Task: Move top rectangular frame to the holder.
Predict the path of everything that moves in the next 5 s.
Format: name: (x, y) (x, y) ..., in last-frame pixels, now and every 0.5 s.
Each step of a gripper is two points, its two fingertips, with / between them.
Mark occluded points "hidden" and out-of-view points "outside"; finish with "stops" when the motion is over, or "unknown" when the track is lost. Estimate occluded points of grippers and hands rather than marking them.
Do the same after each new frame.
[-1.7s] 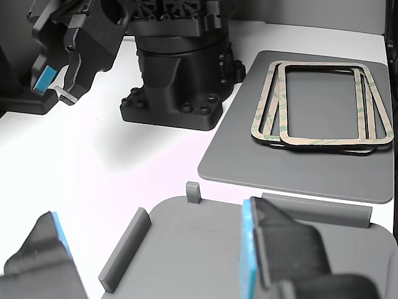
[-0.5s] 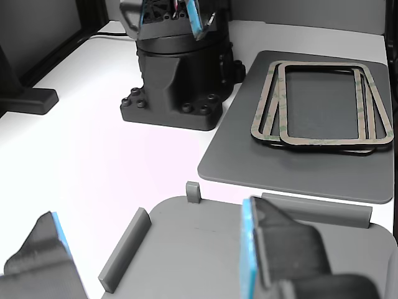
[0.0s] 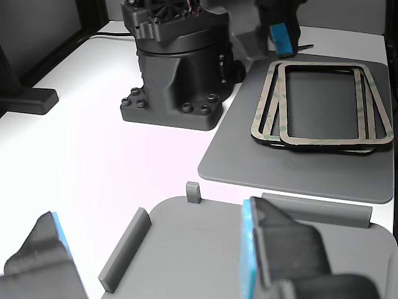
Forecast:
rectangular frame with tape backing: (330, 103) (330, 103) (330, 103) (330, 103) (330, 103) (330, 103) (330, 103) (333, 92) (336, 81) (338, 70) (334, 96)
left gripper: (256, 59)/(287, 57) (294, 86)/(314, 77) (333, 113)/(342, 98) (371, 140)/(369, 118) (369, 143)/(368, 125) (367, 146)/(366, 132) (365, 149)/(364, 139) (362, 136)/(361, 126) (358, 123)/(358, 114) (355, 110)/(355, 102) (287, 116)/(293, 112)

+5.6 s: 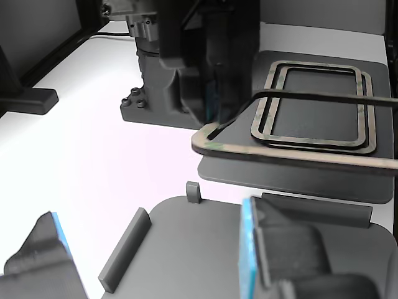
rectangular frame with tape backing: (330, 126) (304, 174) (278, 221) (257, 260) (256, 262) (256, 264) stops
left gripper: (206, 124)/(220, 125) (169, 171)/(183, 173) (132, 219)/(147, 221) (103, 257)/(118, 260) (105, 259)/(120, 262) (107, 262)/(123, 264) (107, 263)/(123, 265) (106, 263)/(122, 265) (107, 263)/(123, 266) (108, 264)/(123, 266) (101, 261)/(125, 266)

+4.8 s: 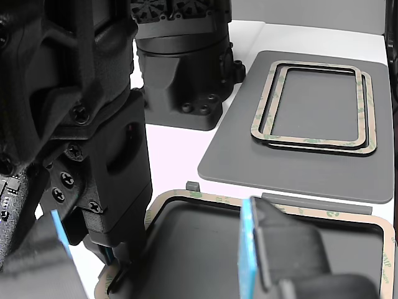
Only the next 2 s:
rectangular frame with tape backing: (256, 265) (257, 269) (257, 273) stops
left gripper: (108, 264)/(124, 267) (90, 255)/(127, 266) (73, 247)/(130, 265) (5, 188)/(51, 209) outside

